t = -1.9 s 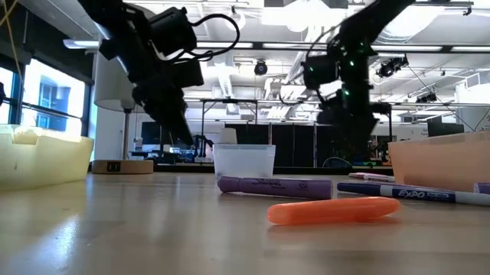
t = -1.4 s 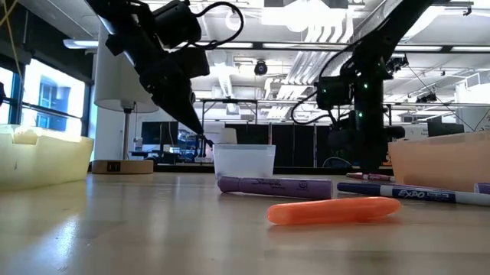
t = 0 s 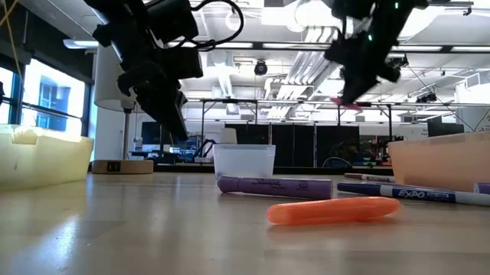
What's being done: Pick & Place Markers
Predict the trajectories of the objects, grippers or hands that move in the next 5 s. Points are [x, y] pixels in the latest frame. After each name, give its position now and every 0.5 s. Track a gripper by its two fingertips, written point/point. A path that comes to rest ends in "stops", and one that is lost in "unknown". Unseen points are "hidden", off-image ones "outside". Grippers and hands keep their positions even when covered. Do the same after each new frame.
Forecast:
pink highlighter: [346, 104] [312, 53] [283, 12] [269, 9] [255, 5] [255, 5] hidden hidden [247, 32] [180, 48] [109, 82]
robot's left gripper: [185, 140]/[185, 140] [238, 84]/[238, 84] [261, 28]/[260, 22] [272, 26]/[269, 4] [273, 23]/[270, 1] [272, 15]/[271, 11] [271, 20]/[271, 16] [270, 27]/[270, 24] [262, 50]/[262, 47] [199, 67]/[199, 64] [56, 105]/[54, 104]
robot's right gripper: [342, 105]/[344, 105] [299, 58]/[300, 59] [273, 6]/[275, 8] outside outside/[251, 1] outside/[250, 0] [249, 0]/[251, 4] [248, 3]/[252, 9] [257, 15]/[265, 25] [279, 53]/[287, 60] [279, 53]/[288, 60]

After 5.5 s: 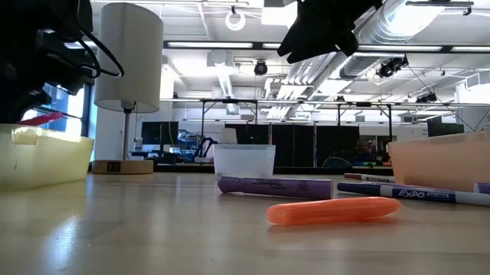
robot's left gripper: outside [7, 144]/outside [73, 99]/[64, 93] [75, 108]/[60, 100] outside outside outside outside outside outside outside
robot's right gripper: [279, 54]/[288, 60] [280, 54]/[288, 60] [280, 54]/[288, 60] [281, 57]/[288, 64] [278, 85]/[286, 89] [272, 75]/[280, 80] [271, 73]/[278, 79] [269, 71]/[277, 77] stops

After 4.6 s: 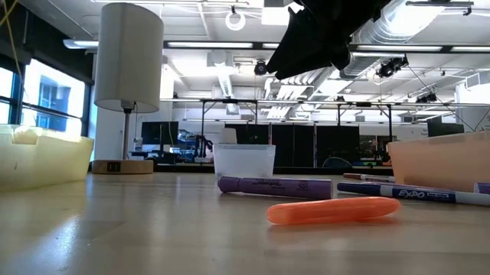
magenta-purple marker: hidden hidden hidden [106, 40] [225, 38] [291, 15] [296, 4] [274, 7] [257, 9] [258, 7] [261, 10]
robot's left gripper: outside outside outside [37, 65]/[26, 61] [225, 60]/[225, 58] [303, 32]/[303, 26] [310, 6]/outside [275, 32]/[276, 24] [263, 15]/[264, 7] [264, 7]/outside [264, 7]/outside
robot's right gripper: [268, 70]/[276, 76] [268, 70]/[276, 76] [268, 70]/[276, 76] [266, 67]/[274, 73] [287, 41]/[293, 49] outside/[358, 11] outside outside outside outside outside

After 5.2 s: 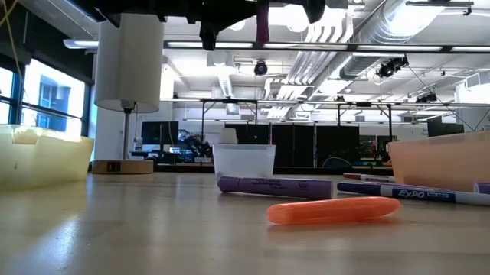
magenta-purple marker: [263, 13] [314, 45] [408, 76] [459, 92] hidden hidden hidden hidden hidden hidden hidden
robot's left gripper: [265, 6]/outside [228, 32]/[232, 18] [160, 57]/[160, 45] [148, 74]/[149, 63] [148, 74]/[150, 62] [148, 74]/[150, 63] [149, 73]/[152, 64] [149, 74]/[152, 63] [149, 74]/[152, 63] [149, 74]/[152, 63] [152, 70]/[155, 59]
robot's right gripper: outside [286, 23]/[288, 28] [405, 85]/[410, 87] [461, 126]/[467, 126] [467, 146]/[478, 146] [412, 113]/[423, 117] [408, 127]/[419, 127] [448, 161]/[462, 159] [465, 188]/[482, 187] [461, 186]/[463, 186] [461, 167]/[463, 166]

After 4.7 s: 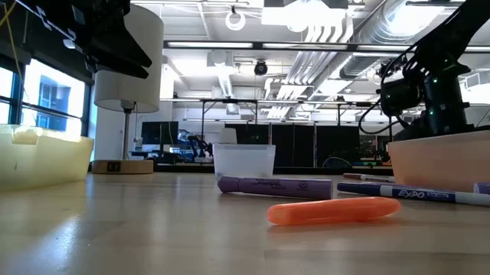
thin dark pen: hidden [435, 140] [374, 145] [314, 150] [253, 155] hidden hidden hidden hidden hidden hidden
purple Sharpie highlighter: [276, 187] [276, 187] [276, 187] [276, 187] [276, 187] [276, 187] [276, 187] [276, 187] [276, 187] [276, 186] [279, 166]
robot's left gripper: [149, 74]/[152, 63] [154, 68]/[157, 57] [156, 78]/[160, 70] [158, 75]/[161, 65] [157, 76]/[159, 66] [158, 80]/[160, 70] [184, 87]/[182, 81] [231, 122]/[221, 118] [268, 169]/[255, 170] [265, 200]/[260, 203] [262, 201]/[260, 204]
robot's right gripper: [457, 183]/[460, 182] [440, 143]/[443, 143] [324, 88]/[326, 89] [250, 119]/[251, 119] [245, 152]/[250, 153] [241, 111]/[249, 114] [298, 61]/[302, 71] [334, 50]/[334, 62] [339, 46]/[339, 59] stops

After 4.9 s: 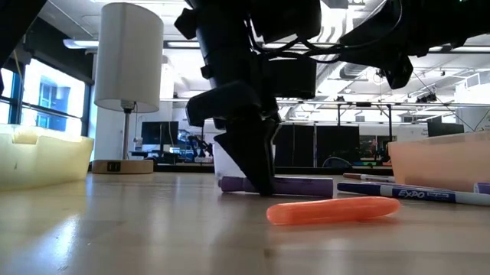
purple Sharpie highlighter: [277, 186] [284, 86] [241, 19] [241, 17] [240, 15] [240, 16] [248, 22] [305, 43] [444, 95] [464, 105] hidden
robot's left gripper: [257, 215]/[255, 218] [279, 99]/[280, 98] [245, 31]/[247, 24] [247, 18]/[248, 10] [247, 19]/[248, 12] [247, 19]/[248, 12] [247, 22]/[248, 7] [234, 47]/[234, 27] [213, 84]/[211, 72] [178, 83]/[174, 71] [158, 97]/[154, 87]
robot's right gripper: [338, 43]/[338, 56] [338, 45]/[338, 57] [332, 45]/[333, 57] [275, 22]/[279, 40] outside/[244, 6] outside outside/[235, 3] [286, 22]/[288, 29] [407, 94]/[412, 97] [438, 128]/[444, 128] [430, 127]/[438, 127]

